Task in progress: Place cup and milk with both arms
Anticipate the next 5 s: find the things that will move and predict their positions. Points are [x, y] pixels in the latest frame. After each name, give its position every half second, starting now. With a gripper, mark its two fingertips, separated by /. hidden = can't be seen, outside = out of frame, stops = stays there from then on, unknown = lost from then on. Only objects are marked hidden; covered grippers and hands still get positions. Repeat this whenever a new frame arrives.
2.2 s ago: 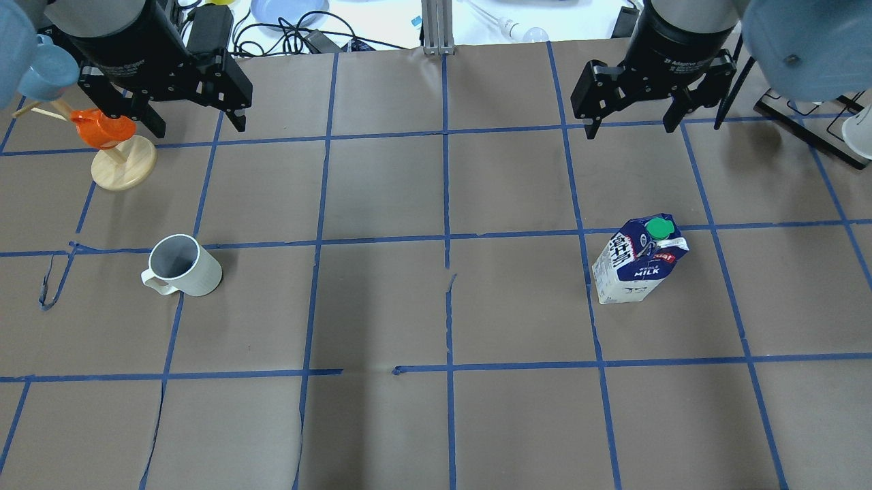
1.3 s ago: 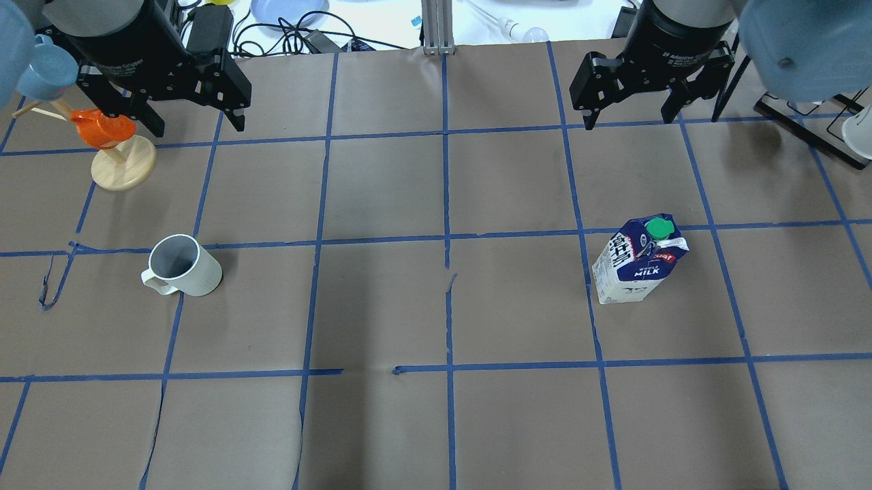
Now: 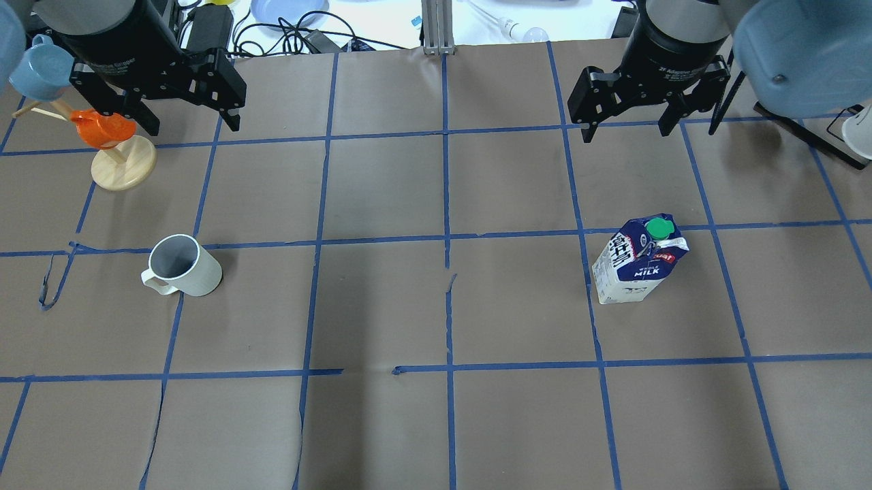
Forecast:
white mug: [184, 265] [184, 265] [184, 265] [184, 265] [184, 265] [184, 265] [193, 264] [257, 220] [327, 196] [392, 238] [430, 271]
robot's left gripper: [159, 130]/[233, 125] [132, 133]/[203, 136] [75, 185]/[134, 188] [103, 223]/[154, 226] [132, 247]/[178, 248] [144, 260]/[176, 260] [179, 253]/[181, 253] [246, 205]/[249, 205] [343, 202]/[345, 201] [399, 253]/[401, 253] [409, 273]/[412, 272]

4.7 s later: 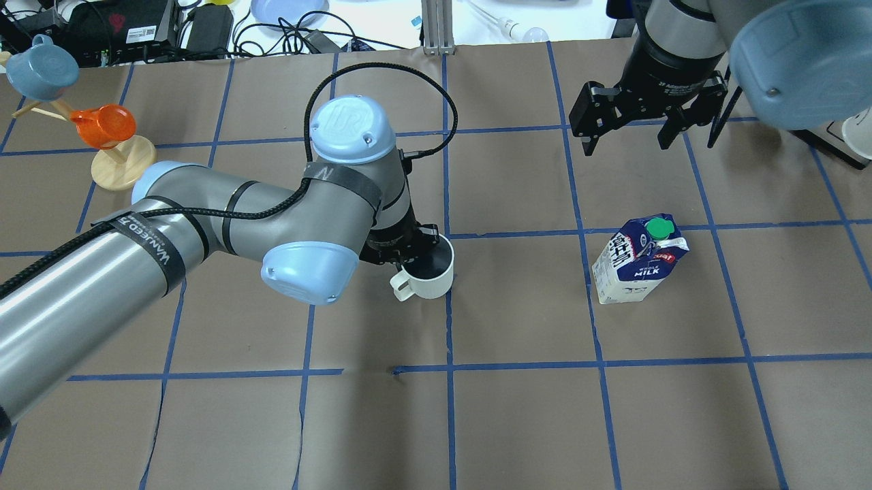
blue and white milk carton: [638, 260] [638, 260] [638, 260] [638, 260] [638, 260] [637, 253] [596, 248] [529, 259] [506, 264] stops
robot's left gripper: [403, 266]/[406, 265] [417, 275]/[419, 275] [411, 265]/[433, 261] [343, 189]/[403, 178] [202, 123]/[273, 119] [164, 112]/[237, 108] [165, 110]/[237, 106] [168, 111]/[240, 107] [169, 112]/[242, 108] stops
robot's right gripper: [590, 148]/[660, 143] [596, 150]/[665, 144] [629, 192]/[692, 184] [620, 233]/[677, 226] [629, 249]/[667, 245] [638, 240]/[664, 237] [597, 223]/[623, 222] [523, 242]/[550, 243] [499, 249]/[526, 250] [491, 247]/[525, 249] [489, 201]/[551, 204]

